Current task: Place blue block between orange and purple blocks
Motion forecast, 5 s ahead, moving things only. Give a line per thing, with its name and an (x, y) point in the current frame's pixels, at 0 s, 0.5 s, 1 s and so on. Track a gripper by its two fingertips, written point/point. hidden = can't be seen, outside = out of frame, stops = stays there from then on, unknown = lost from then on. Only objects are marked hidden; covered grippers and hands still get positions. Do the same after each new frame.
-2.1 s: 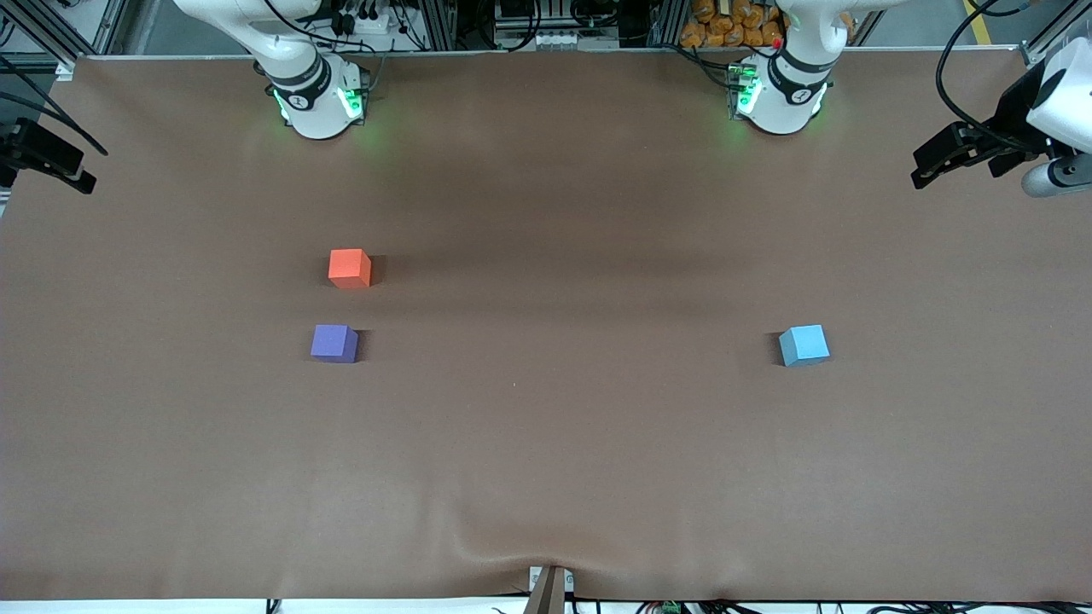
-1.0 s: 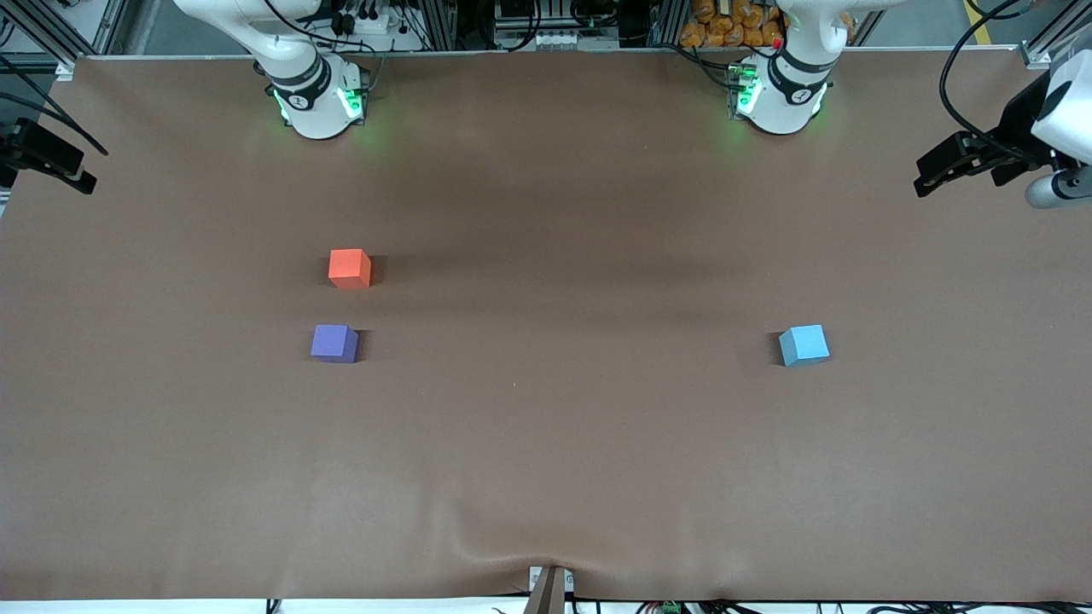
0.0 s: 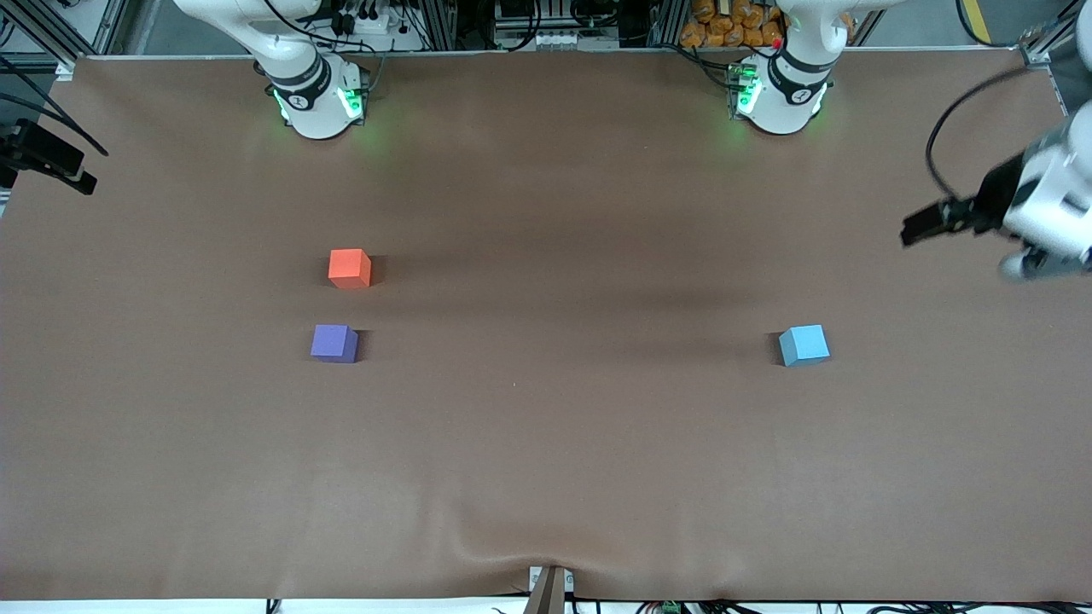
robot's left gripper: (906, 240)/(971, 228) (867, 308)/(924, 298) (815, 322)/(867, 314) (793, 317)/(838, 308) (789, 329)/(832, 321) (781, 338)/(822, 330) (789, 342)/(830, 333) (788, 345)/(827, 336) (792, 347)/(817, 342) (776, 337)/(801, 332) (769, 333)/(795, 328)

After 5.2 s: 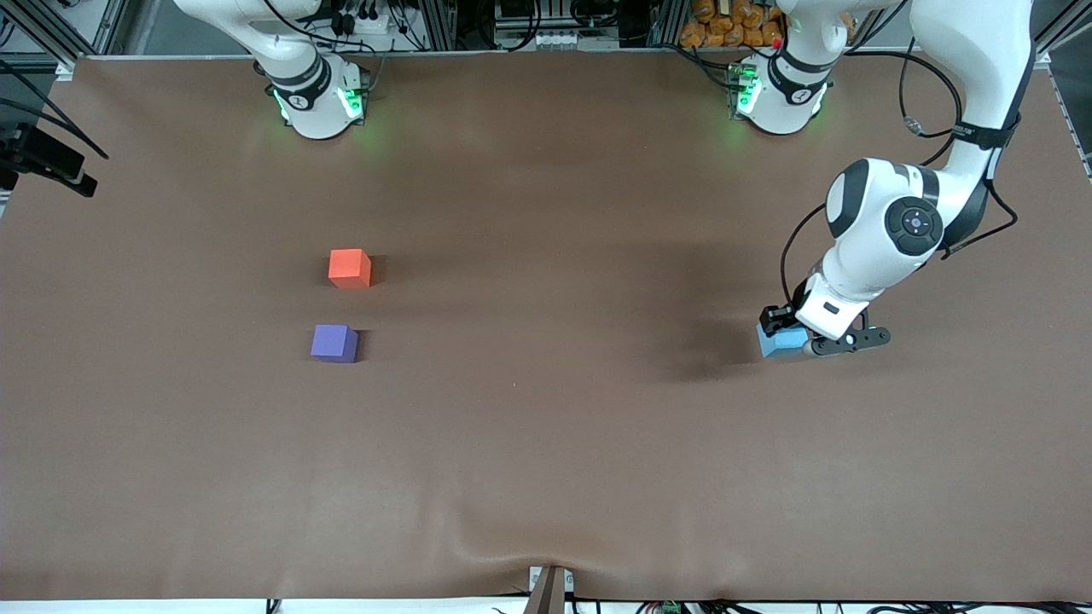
light blue block: (781, 338) (756, 324) (690, 307) (589, 291) (506, 292) (470, 303) stops
robot's left gripper: (768, 333)/(794, 328) (740, 318)/(767, 313) (682, 302)/(710, 296) (567, 277)/(596, 274) (488, 283)/(515, 284) (463, 289)/(508, 293) (524, 261)/(582, 254) (758, 289)/(831, 280) (885, 286)/(961, 278) (898, 257)/(968, 247) (889, 241)/(957, 232)
robot's right gripper: (19, 184)/(93, 190) (19, 184)/(92, 190) (8, 186)/(80, 195) (23, 200)/(93, 209) (45, 212)/(112, 220) (100, 233)/(159, 237) (202, 252)/(262, 253) (312, 270)/(369, 272) (397, 284)/(448, 284) (443, 291)/(488, 292) (452, 289)/(497, 290)

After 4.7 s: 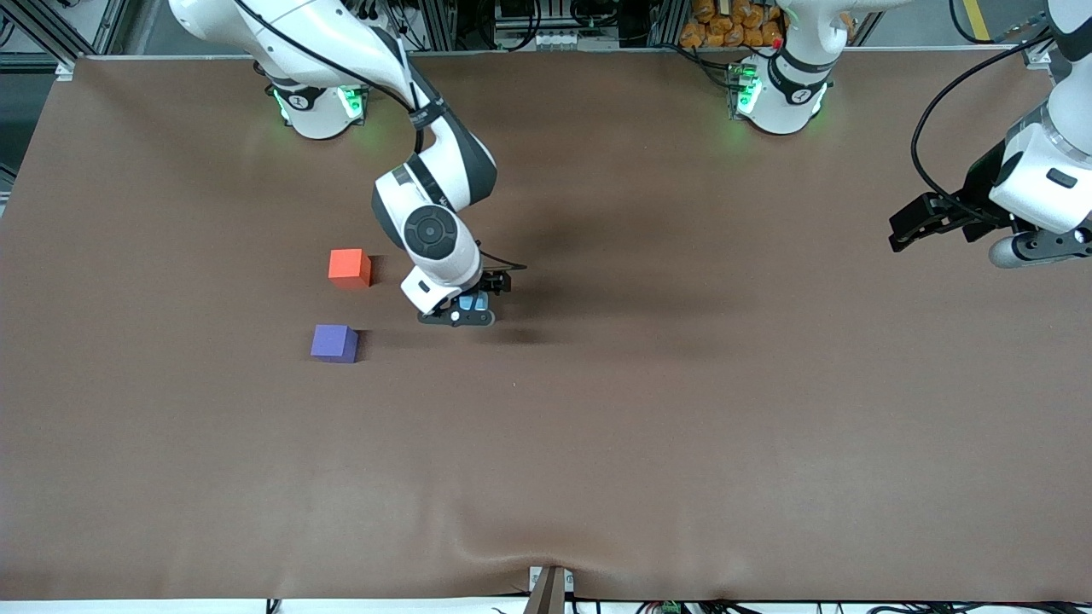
light blue block: (469, 304) (470, 305) (471, 306) (436, 304) (375, 299) (327, 295) (316, 298) (328, 300) (337, 302) stops
robot's left gripper: (895, 246)/(963, 236) (901, 230)/(969, 220) (922, 224)/(991, 215) (916, 217)/(987, 210) (919, 215)/(990, 208) (916, 214)/(987, 208) (909, 212)/(981, 208) stops
robot's right gripper: (451, 289)/(496, 290) (452, 292)/(496, 294) (457, 300)/(489, 301) (449, 301)/(476, 303) (353, 297)/(382, 300) (314, 287)/(341, 290) (303, 291)/(330, 295) (314, 293)/(339, 296) (325, 295)/(349, 298) stops

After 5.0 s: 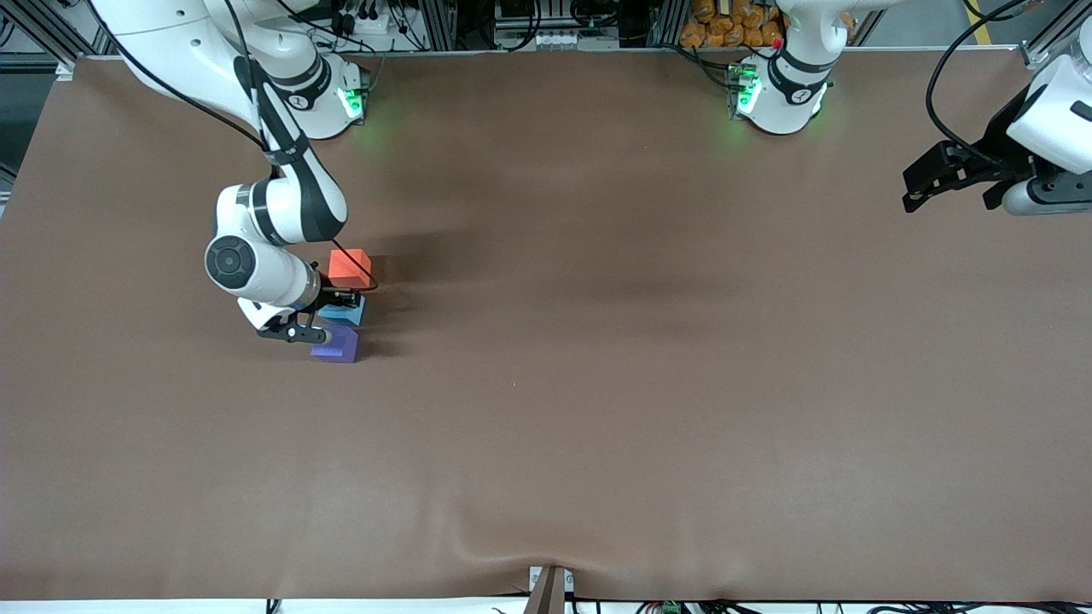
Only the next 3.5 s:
robot's right gripper: (329, 300)/(353, 303) (325, 299)/(359, 303) (313, 296)/(357, 300) (267, 307)/(320, 311) (181, 302)/(238, 309) (105, 260)/(172, 265) (23, 187)/(96, 195) (28, 159)/(99, 167)

